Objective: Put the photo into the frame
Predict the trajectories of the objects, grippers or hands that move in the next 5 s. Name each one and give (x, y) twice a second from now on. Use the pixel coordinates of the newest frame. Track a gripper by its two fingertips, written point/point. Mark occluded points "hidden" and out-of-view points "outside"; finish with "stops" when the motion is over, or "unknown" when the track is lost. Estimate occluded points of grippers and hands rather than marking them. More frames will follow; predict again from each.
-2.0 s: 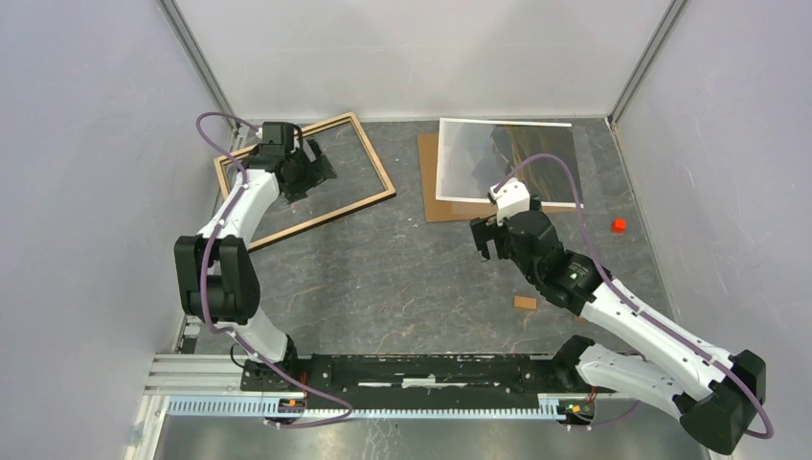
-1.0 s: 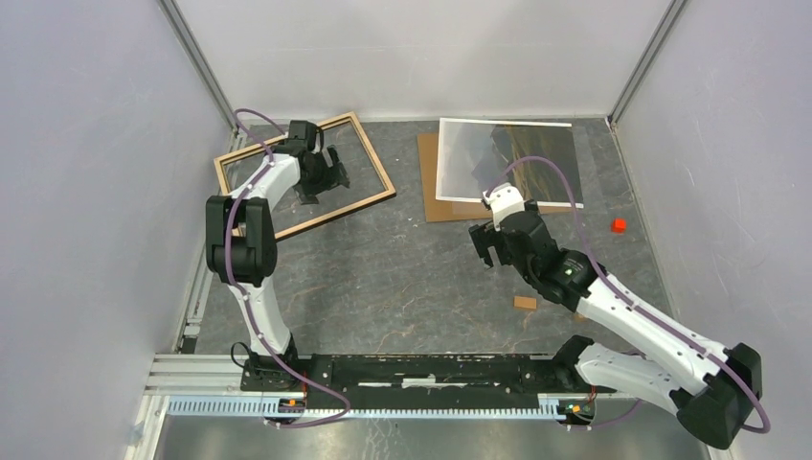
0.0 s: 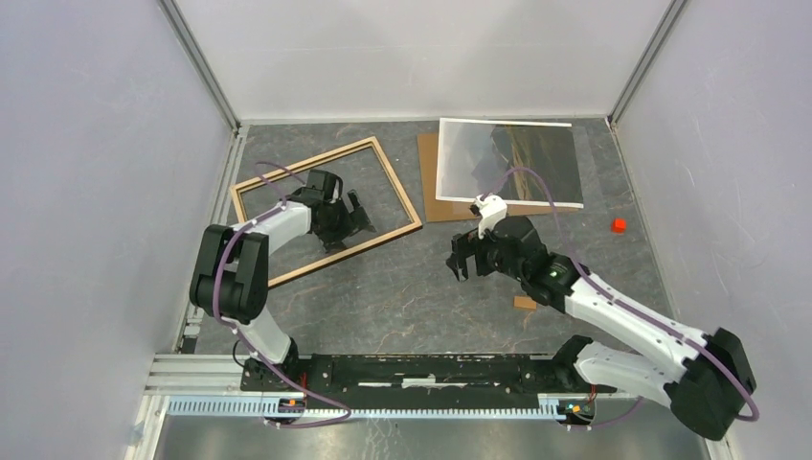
wooden picture frame: (322, 207) (330, 220) (326, 229) (324, 238) stops
robot's left gripper: (348, 247)/(374, 230) (361, 258)/(383, 239) (370, 260)/(389, 240) (374, 222)/(395, 204) (441, 192)/(468, 185) (484, 193)/(511, 187) (479, 197)/(504, 186) (478, 198)/(501, 184) stops
robot's right gripper: (447, 261)/(478, 246) (421, 259)/(446, 261) (403, 237)/(424, 244) (460, 212)/(486, 217) (558, 186)/(583, 200) (576, 185)/(600, 202) (586, 189)/(611, 205) (580, 191)/(602, 207) (579, 190)/(594, 209) (577, 193)/(582, 212) (586, 193)/(586, 193)

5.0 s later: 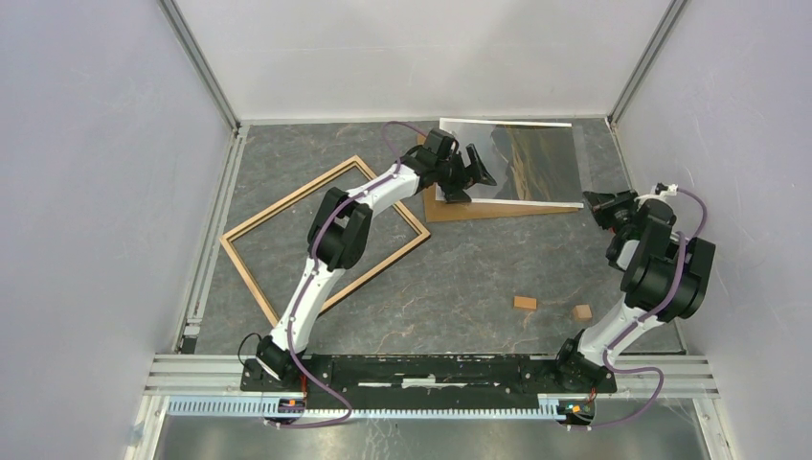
clear glazing sheet: (514, 166) (514, 166) (503, 161) (434, 175) (351, 207) (341, 239) (339, 241) stops
robot's left gripper: (473, 199)/(496, 184) (435, 157)/(466, 150) (353, 148)/(391, 142) (312, 146)/(353, 137) (251, 144)/(292, 133) (289, 158)/(331, 151) (303, 224)/(342, 217) (249, 263)/(274, 235) (240, 278)/(253, 245) (234, 282)/(247, 250) (225, 289)/(238, 256)
robot's right gripper: (586, 193)/(586, 193) (601, 175)/(601, 175) (570, 117)/(570, 117) (463, 86)/(463, 86) (406, 105)/(406, 105) (462, 220)/(462, 220) (448, 235)/(453, 238) (443, 246)/(456, 249) (439, 235)/(452, 235) (433, 231)/(444, 232) (429, 229)/(436, 230)

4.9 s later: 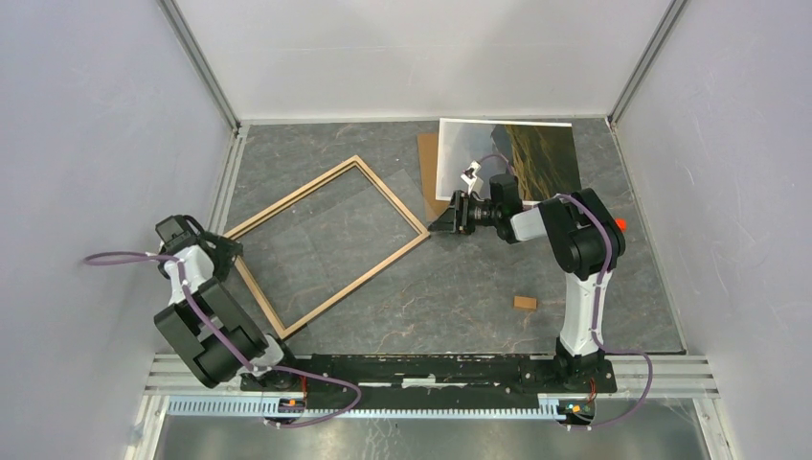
wooden picture frame: (324, 240) (331, 238) (349, 236) stops
clear glazing sheet: (332, 241) (337, 240) (355, 244) (352, 240) (348, 233) stops
robot's left gripper: (225, 290)/(238, 257) (245, 275)/(258, 244) (266, 269)/(284, 241) (249, 227)/(272, 200) (261, 208)/(288, 185) (252, 208)/(281, 187) stops
robot's right gripper: (429, 229)/(436, 231) (432, 233)/(434, 233) (435, 230)/(435, 230) (423, 219)/(423, 219) (416, 209)/(416, 209) (415, 212)/(415, 212) (415, 210)/(415, 210) (414, 206)/(414, 206) stops

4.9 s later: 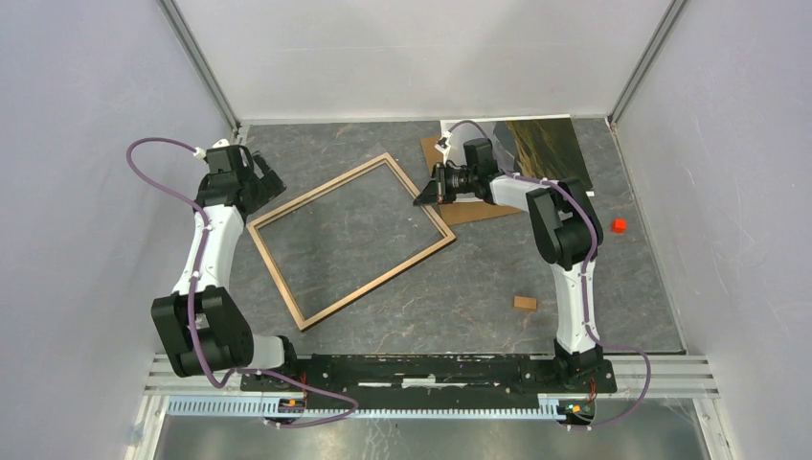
clear glazing sheet: (348, 233) (346, 230) (345, 228) (338, 220) (323, 209) (320, 213) (341, 231) stops
robot's left gripper: (250, 208)/(279, 187) (250, 208)/(279, 187) (251, 207)/(280, 186) (244, 192)/(273, 170) (187, 144)/(223, 118) (203, 155)/(237, 130) (217, 165)/(249, 141) stops
robot's right gripper: (415, 204)/(415, 204) (415, 206)/(415, 206) (415, 212)/(415, 213) (399, 188)/(399, 188) (370, 192)/(370, 192) (369, 196)/(369, 196) (400, 208)/(400, 208) (404, 214)/(404, 214) (408, 211)/(408, 211) stops

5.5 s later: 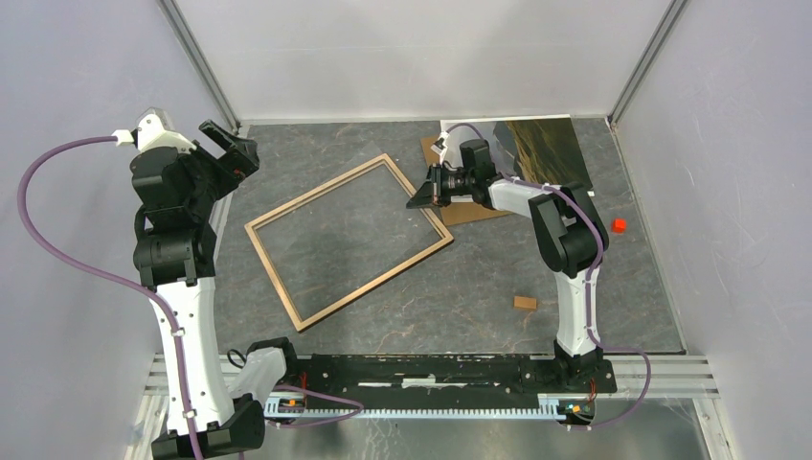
robot's left gripper: (219, 166)/(252, 141) (219, 166)/(252, 141) (219, 166)/(252, 141) (220, 167)/(253, 143) (248, 200)/(276, 176) (261, 238)/(283, 210) (261, 234)/(283, 208) (260, 228)/(283, 202) stops
robot's right gripper: (409, 205)/(409, 205) (412, 205)/(412, 205) (412, 208)/(412, 208) (410, 209)/(413, 210) (410, 215)/(419, 218) (412, 224)/(420, 228) (415, 225)/(415, 225) (411, 217)/(411, 217) stops

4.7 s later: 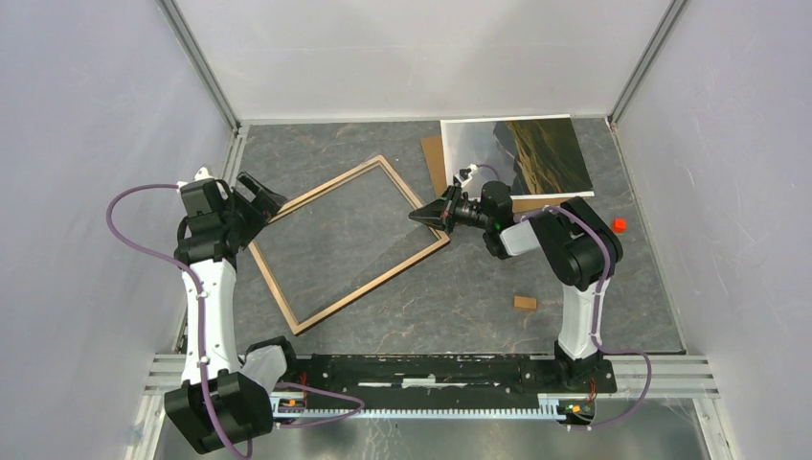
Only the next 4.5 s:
wooden picture frame: (343, 239) (343, 239) (340, 238) (338, 238) (337, 238) (336, 237) (339, 236) (346, 236) (355, 237) (362, 239)
clear glazing sheet: (343, 235) (341, 233) (340, 233) (338, 234) (337, 234) (335, 232) (338, 232) (346, 234) (355, 237) (362, 239)
robot's left gripper: (261, 224)/(284, 199) (261, 224)/(284, 199) (262, 224)/(285, 199) (267, 227)/(289, 202) (246, 253)/(258, 221) (244, 266)/(255, 235) (252, 260)/(260, 229) (262, 261)/(269, 231) (275, 265)/(279, 234) (282, 270)/(289, 239)
robot's right gripper: (410, 216)/(410, 216) (410, 218)/(410, 218) (407, 219)/(407, 219) (405, 223)/(405, 223) (404, 224)/(404, 224) (402, 223)/(402, 223) (400, 221)/(400, 222) (400, 224)/(406, 229) (399, 235)/(409, 242) (405, 242)/(407, 244)

